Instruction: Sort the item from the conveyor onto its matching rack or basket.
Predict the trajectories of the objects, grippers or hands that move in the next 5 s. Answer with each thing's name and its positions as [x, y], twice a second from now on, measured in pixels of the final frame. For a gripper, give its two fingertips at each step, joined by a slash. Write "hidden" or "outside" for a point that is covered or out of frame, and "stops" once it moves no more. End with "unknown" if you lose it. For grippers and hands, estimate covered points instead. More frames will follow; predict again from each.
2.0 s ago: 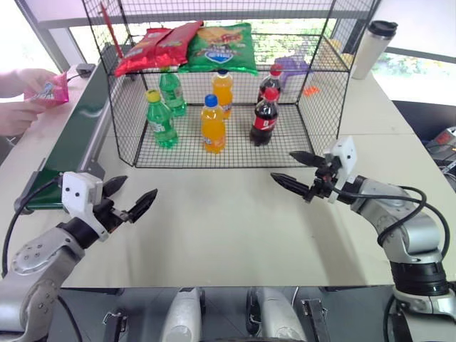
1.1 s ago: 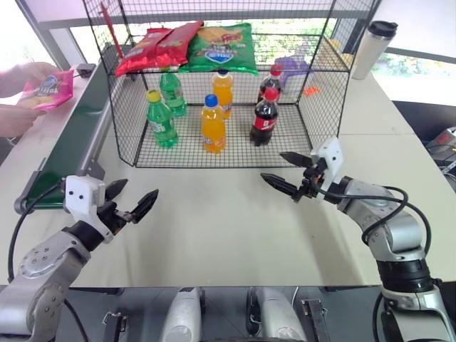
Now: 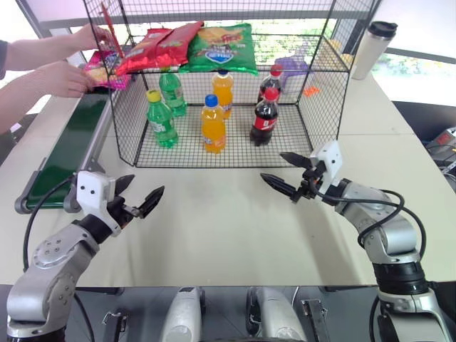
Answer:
pink chip bag: [105, 70] [96, 88] [81, 113] [65, 141] [53, 169] [52, 177] [51, 176] [53, 170] [30, 127] [28, 61] [148, 63]
left gripper: [135, 175]/[165, 186] [133, 180]/[162, 191] outside outside [3, 218]/[29, 236] [16, 191]/[40, 216] [26, 179]/[41, 204] [47, 181]/[48, 188] [7, 139]/[10, 147] outside [96, 74]/[93, 66]
right gripper: [259, 174]/[279, 154] [260, 170]/[279, 151] [228, 153]/[241, 126] [197, 151]/[209, 118] [196, 158]/[207, 125] [199, 155]/[211, 125] [201, 156]/[215, 127] [203, 156]/[218, 127] [207, 157]/[220, 128] [244, 117]/[261, 93] [294, 85]/[305, 59]

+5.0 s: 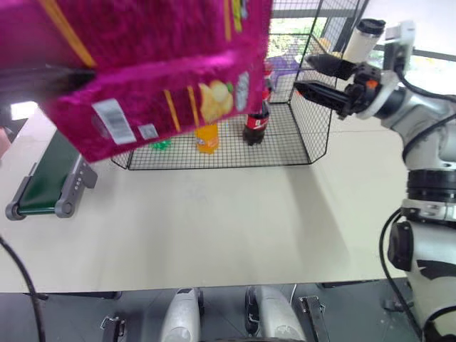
pink chip bag: [148, 63] [196, 103] [212, 113] [205, 110] [214, 113] [218, 117] [225, 109] [305, 52] [294, 33] [283, 45] [271, 49]
left gripper: [96, 74]/[93, 66] [160, 114]/[154, 107] [172, 116]/[166, 110] [169, 118]/[163, 111] [178, 122]/[172, 115] [182, 124]/[176, 117] [175, 128]/[164, 105] [134, 98]/[121, 82] [162, 98]/[146, 84] [164, 105]/[147, 92] [165, 111]/[148, 100]
right gripper: [294, 85]/[305, 59] [290, 122]/[291, 92] [286, 141]/[294, 110] [286, 145]/[287, 112] [259, 138]/[267, 107] [243, 130]/[247, 123] [247, 122]/[251, 116] [313, 66]/[317, 59] [308, 36]/[312, 30] [289, 51]/[291, 44] [274, 64]/[287, 31]

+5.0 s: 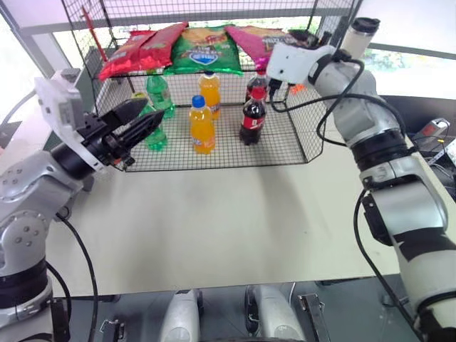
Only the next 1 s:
left gripper: [165, 111]/[148, 100] [164, 110]/[147, 100] [162, 120]/[144, 110]
right gripper: [274, 64]/[287, 31] [267, 80]/[286, 38] [268, 88]/[284, 48]

